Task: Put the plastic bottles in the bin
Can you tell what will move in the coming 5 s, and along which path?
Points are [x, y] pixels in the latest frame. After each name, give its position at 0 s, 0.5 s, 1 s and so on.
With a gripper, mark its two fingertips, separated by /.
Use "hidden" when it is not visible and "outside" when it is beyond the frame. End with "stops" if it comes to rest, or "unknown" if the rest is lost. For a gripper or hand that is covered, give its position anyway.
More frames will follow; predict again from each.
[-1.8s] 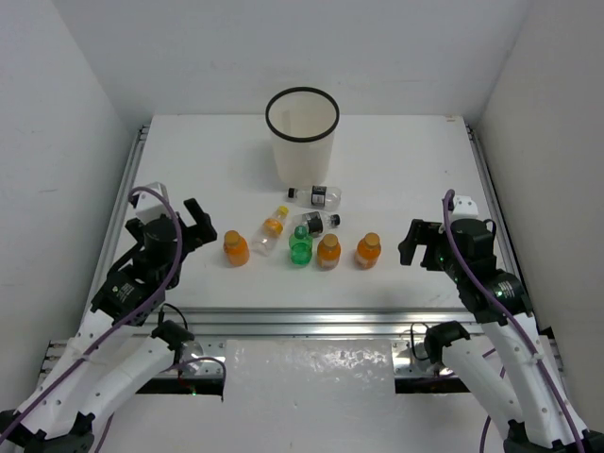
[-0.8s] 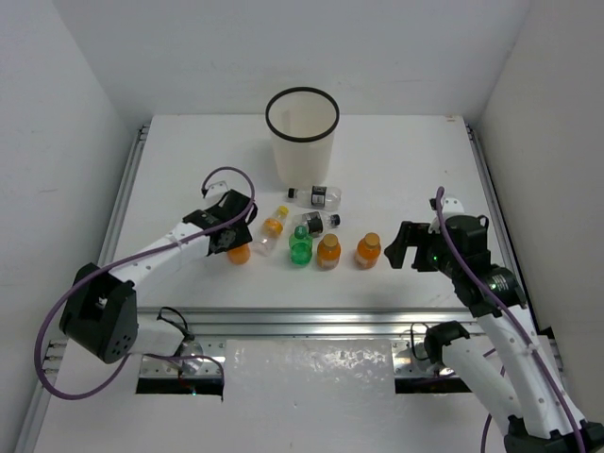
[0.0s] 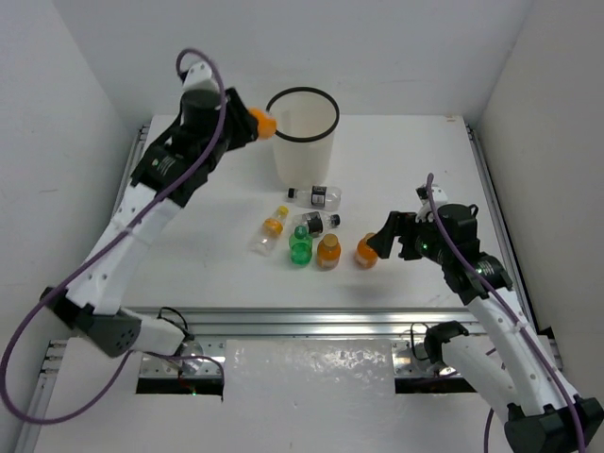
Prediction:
orange juice bottle: [256, 123] [288, 123] hidden hidden hidden hidden hidden hidden hidden hidden hidden
orange juice bottle: [368, 250] [368, 250] [368, 250] [369, 238] [350, 181] [316, 103] hidden hidden hidden hidden hidden
orange juice bottle: [328, 251] [328, 251] [328, 251] [328, 251] [328, 251] [328, 251] [327, 251] [326, 251] [328, 246] [322, 230] [306, 227]
robot's left gripper: [240, 125]/[253, 121] [268, 97]/[292, 92] [243, 123]/[276, 115] [222, 203]/[254, 199] [211, 223]/[245, 220] [215, 221]/[248, 219] [215, 221]/[248, 219] [216, 220]/[249, 218] [226, 221]/[257, 222] [272, 212]/[291, 229] [295, 229]/[302, 254]
robot's right gripper: [369, 240]/[397, 238] [373, 249]/[403, 250] [362, 253]/[390, 252] [365, 244]/[378, 242] [357, 156]/[374, 152] [308, 100]/[329, 92] [335, 144]/[368, 134] [332, 258]/[355, 244] [325, 250]/[333, 244] [329, 221]/[340, 213] [310, 233]/[313, 226]

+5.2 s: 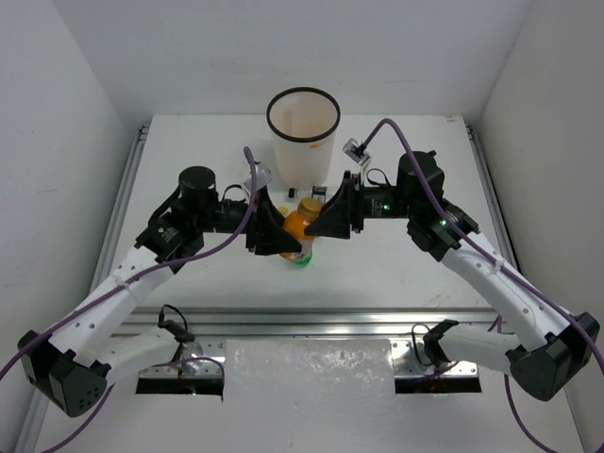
orange juice bottle: [300, 227] [294, 129] [296, 122] [308, 129] [311, 131] [311, 131] [311, 131] [311, 132] stops
green bottle: [300, 246] [300, 246] [300, 246] [300, 246] [303, 227] [305, 231] [303, 206] [282, 98] [299, 131] stops
robot's left gripper: [301, 238]/[302, 247] [276, 132]/[292, 134] [272, 106]/[305, 103] [201, 154]/[238, 147] [245, 212]/[273, 226] [287, 241]/[299, 262] [307, 216]/[315, 224] [274, 101]/[290, 99] [276, 101]/[305, 98] [227, 148]/[260, 146] [231, 196]/[262, 197]
robot's right gripper: [306, 229]/[309, 222] [356, 198]/[383, 192] [328, 242]/[352, 229] [292, 250]/[314, 232] [292, 242]/[301, 233] [305, 233]/[305, 227] [328, 208]/[331, 201] [375, 205]/[399, 214] [330, 230]/[354, 219] [317, 238]/[329, 212] [313, 233]/[319, 217]

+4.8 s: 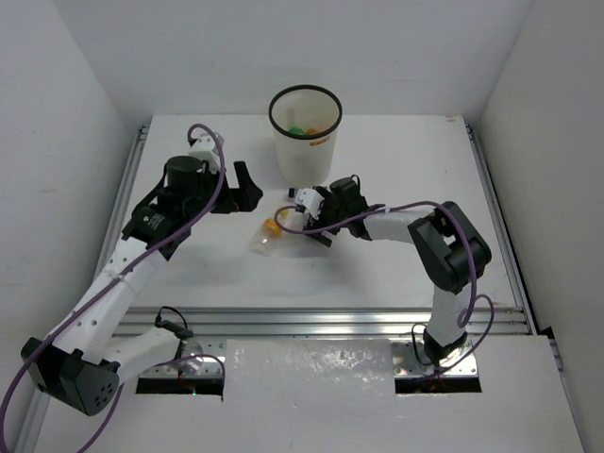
clear bottle with black cap: [313, 224] [317, 227] [313, 227] [311, 193] [310, 158] [311, 124] [311, 124] [311, 124] [310, 124] [310, 124] [316, 123]
clear bottle with black cap: [316, 196] [316, 196] [316, 196] [316, 196] [316, 196] [316, 196] [315, 201] [313, 206] [311, 211] [316, 166] [302, 121]
robot's left gripper: [230, 191]/[262, 192] [247, 206]/[273, 211] [292, 206]/[314, 213] [302, 175]/[313, 176] [276, 83]/[289, 79] [270, 120]/[302, 113] [246, 204]/[279, 202] [249, 214]/[279, 216] [293, 207]/[315, 216] [309, 170]/[319, 171] [284, 78]/[311, 71]
robot's right gripper: [312, 235]/[321, 209] [315, 236]/[324, 224] [307, 236]/[313, 227] [314, 223]/[334, 209] [346, 230]/[376, 225] [324, 219]/[344, 196] [320, 201]/[330, 184] [329, 216]/[343, 204] [314, 237]/[321, 226] [322, 229]/[342, 218] [355, 246]/[384, 245]

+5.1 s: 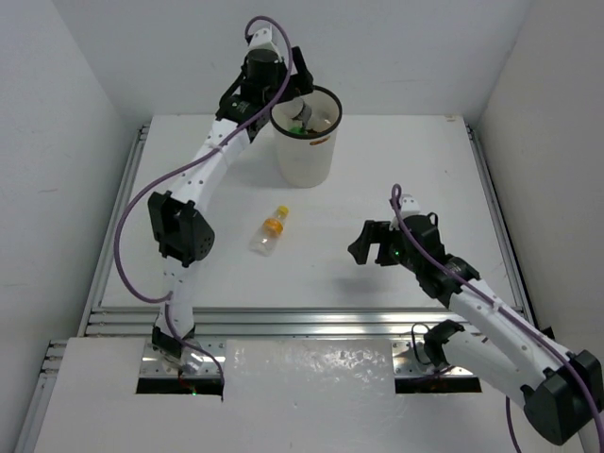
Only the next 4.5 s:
clear bottle with black cap: [298, 111] [301, 118] [302, 123] [302, 123] [302, 123] [302, 123] [302, 123] [303, 127] stops
clear bottle with yellow cap: [270, 231] [270, 231] [276, 234] [299, 245] [300, 173] [301, 102] [297, 69] [303, 98] [302, 112] [299, 109]
robot's left gripper: [282, 85]/[313, 76] [244, 83]/[281, 74] [173, 163]/[211, 151] [245, 213]/[273, 211] [312, 226]/[326, 230] [317, 163]/[327, 163] [290, 86]/[300, 82] [302, 104]/[312, 100] [282, 103]/[308, 93] [177, 186]/[213, 175]
robot's right gripper: [350, 247]/[378, 246] [299, 244]/[325, 239] [255, 228]/[284, 230] [297, 258]/[308, 251] [311, 239]/[320, 226] [329, 233]/[356, 214] [359, 241]/[391, 235] [359, 246]/[390, 240] [357, 250]/[389, 243] [384, 233]/[421, 229]

